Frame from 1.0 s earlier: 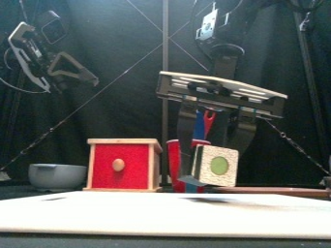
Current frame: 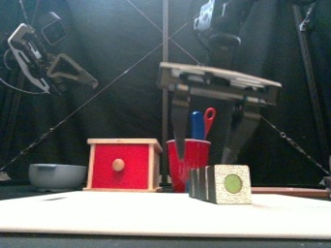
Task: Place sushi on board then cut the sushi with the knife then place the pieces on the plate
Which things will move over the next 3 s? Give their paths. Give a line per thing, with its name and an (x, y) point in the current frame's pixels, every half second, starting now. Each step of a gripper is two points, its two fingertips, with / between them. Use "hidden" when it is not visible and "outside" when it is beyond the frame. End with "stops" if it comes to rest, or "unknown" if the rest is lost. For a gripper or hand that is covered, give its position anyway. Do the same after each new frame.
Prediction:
robot's left gripper: (89, 81)/(89, 80) (89, 82)/(89, 81) (92, 85)/(92, 85) (93, 88)/(93, 87) (93, 90)/(93, 90) (91, 94)/(91, 94) (91, 95)/(91, 95)
robot's right gripper: (173, 137)/(216, 148) (180, 88)/(208, 103) (197, 76)/(208, 87) (205, 92)/(205, 99) (200, 111)/(198, 113) (197, 119)/(193, 119) (196, 121)/(193, 121)

